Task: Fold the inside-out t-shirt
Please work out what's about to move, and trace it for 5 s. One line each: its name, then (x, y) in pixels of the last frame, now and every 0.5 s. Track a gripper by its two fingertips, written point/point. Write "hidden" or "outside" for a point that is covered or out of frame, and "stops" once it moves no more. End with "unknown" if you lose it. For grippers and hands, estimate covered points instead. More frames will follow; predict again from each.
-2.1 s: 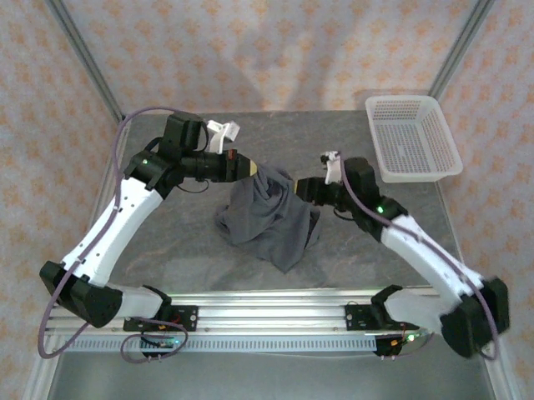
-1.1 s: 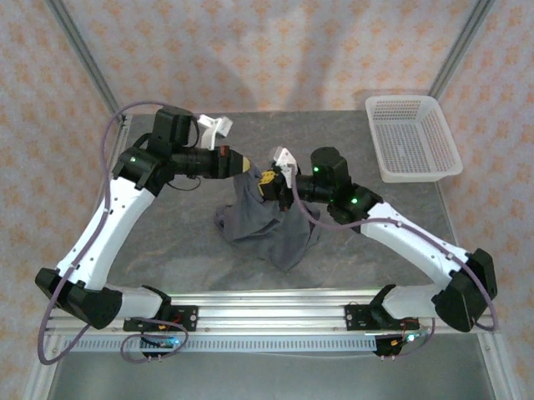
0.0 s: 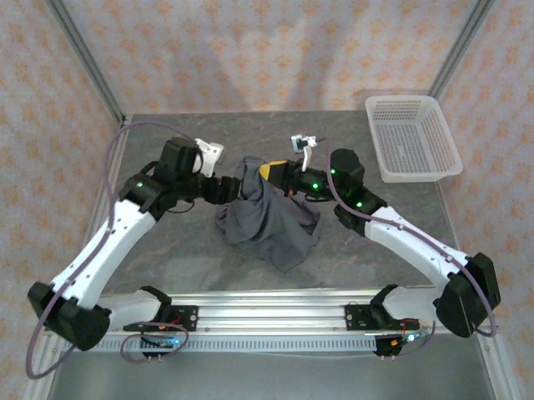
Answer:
dark grey t-shirt: (267, 215) (268, 216) (265, 215) (265, 221) (265, 223) (265, 221) (267, 219) (274, 202) (295, 186) (304, 200) (307, 205)
robot's left gripper: (219, 179)/(238, 186) (227, 169)/(241, 173) (236, 155)/(236, 155) (244, 156)/(244, 156) (245, 163)/(245, 163) (241, 165)/(241, 165) (221, 168)/(221, 168) (209, 176)/(209, 176) (226, 134)/(248, 139) (208, 176)/(235, 173) (190, 176)/(221, 174)
robot's right gripper: (261, 168)/(261, 168) (260, 170)/(260, 170) (266, 167)/(266, 167) (268, 190)/(277, 182) (242, 177)/(251, 169) (261, 167)/(272, 162) (276, 174)/(278, 174) (288, 176)/(288, 176) (353, 148)/(355, 150) (310, 177)/(334, 184) (263, 184)/(280, 181)

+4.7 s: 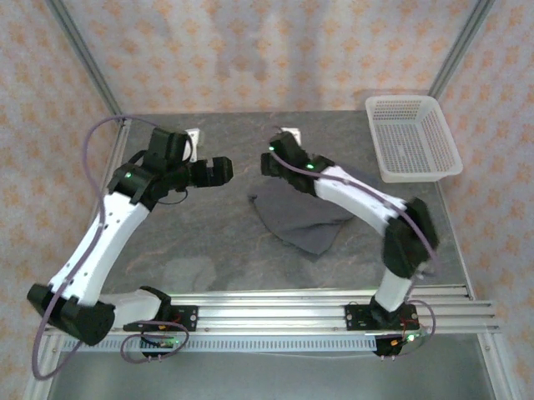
dark grey t-shirt: (307, 205) (307, 205) (242, 158) (223, 210) (219, 220) (213, 213) (211, 208) (213, 207) (222, 207) (230, 212) (228, 219)
robot's left gripper: (198, 171)/(229, 168) (192, 180)/(223, 177) (176, 153)/(210, 149) (208, 182)/(238, 181) (227, 202)/(255, 202) (224, 171)/(224, 171) (213, 155)/(220, 152) (238, 206)/(257, 206) (248, 184)/(249, 184) (242, 191)/(242, 191) (247, 197)/(247, 197)
robot's right gripper: (270, 160)/(294, 160) (270, 184)/(270, 184) (277, 109)/(277, 109) (301, 202)/(315, 205) (278, 222)/(297, 219) (263, 204)/(263, 204) (269, 166)/(269, 167) (262, 154)/(262, 154) (308, 154)/(308, 154) (299, 175)/(319, 171) (258, 198)/(270, 184)

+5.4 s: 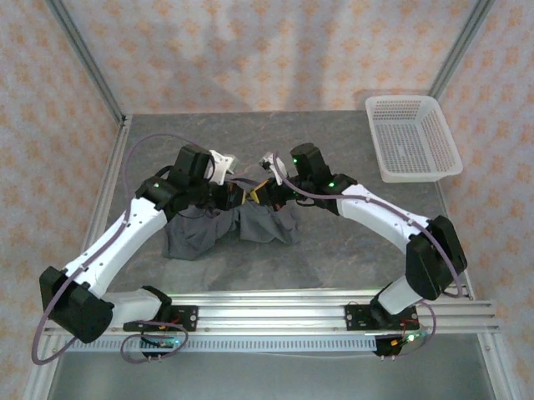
robot's left gripper: (243, 196)/(244, 196) (197, 190)/(220, 188) (215, 183)/(231, 185) (254, 188)/(267, 191) (268, 187)/(268, 187) (278, 170)/(278, 170) (269, 171)/(269, 171) (231, 174)/(236, 173) (231, 187)/(247, 183) (255, 178)/(255, 178) (253, 175)/(253, 175)
robot's right gripper: (253, 194)/(253, 194) (250, 175)/(250, 175) (263, 160)/(263, 160) (265, 163)/(265, 163) (282, 158)/(282, 158) (299, 175)/(309, 174) (259, 193)/(282, 194) (257, 199)/(257, 199) (261, 194)/(261, 194) (257, 198)/(257, 198) (268, 199)/(274, 198)

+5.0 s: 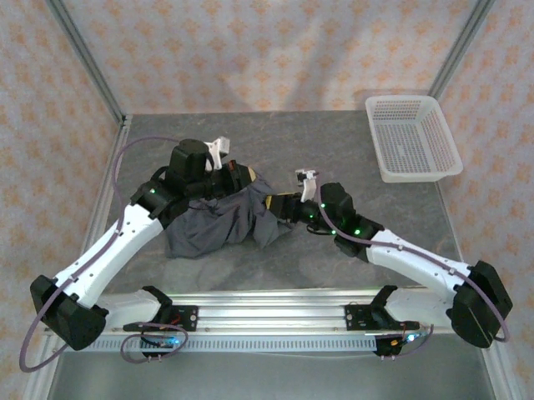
robot's left gripper: (253, 176)/(253, 176) (253, 175)/(253, 175) (231, 176)/(242, 171) (214, 193)/(231, 194) (253, 184)/(254, 184) (250, 177)/(250, 177) (255, 167)/(255, 167) (256, 171)/(256, 171) (255, 173)/(255, 173) (252, 174)/(252, 174) (211, 172)/(225, 164)
robot's right gripper: (267, 198)/(274, 197) (258, 185)/(262, 183) (256, 187)/(256, 187) (265, 174)/(265, 174) (265, 173)/(265, 173) (275, 177)/(275, 177) (275, 199)/(287, 192) (261, 198)/(275, 186) (271, 185)/(283, 175) (262, 180)/(262, 180) (260, 182)/(260, 182)

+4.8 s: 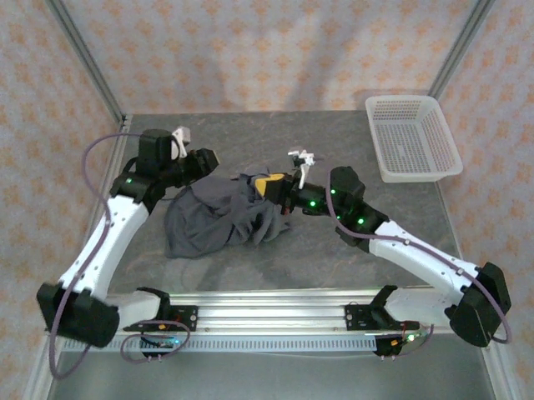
dark grey t-shirt: (225, 213) (227, 215) (227, 210) (227, 204) (226, 197) (248, 198) (265, 223) (265, 225) (267, 224) (290, 196) (304, 198)
robot's left gripper: (210, 164)/(217, 160) (215, 172)/(226, 171) (252, 188)/(259, 187) (238, 149)/(238, 149) (240, 152)/(240, 152) (266, 81)/(266, 81) (250, 150)/(279, 149) (175, 226)/(202, 214) (200, 227)/(200, 227) (152, 118)/(152, 118) (232, 234)/(246, 230)
robot's right gripper: (258, 182)/(258, 182) (262, 180)/(262, 180) (261, 181)/(261, 181) (286, 183)/(287, 183) (274, 170)/(274, 170) (315, 130)/(315, 130) (323, 167)/(339, 169) (286, 197)/(306, 196) (292, 183)/(292, 183) (330, 141)/(330, 141) (325, 146)/(325, 146)

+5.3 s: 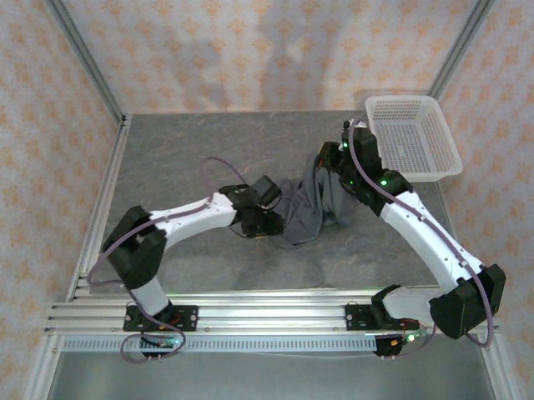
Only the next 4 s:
dark grey t-shirt: (313, 200) (315, 200) (312, 200) (302, 190) (292, 179) (279, 186) (267, 211) stops
robot's left gripper: (263, 233)/(278, 232) (273, 240)/(293, 239) (274, 239)/(274, 239) (204, 129)/(204, 129) (152, 114)/(152, 114) (186, 147)/(187, 146) (207, 178)/(217, 172) (240, 239)/(251, 232) (252, 234)/(262, 228)
robot's right gripper: (325, 148)/(325, 148) (325, 149)/(325, 149) (325, 150)/(325, 150) (346, 125)/(346, 125) (370, 116)/(370, 116) (304, 133)/(304, 133) (308, 156)/(325, 160) (336, 171)/(352, 178) (337, 170)/(353, 177)

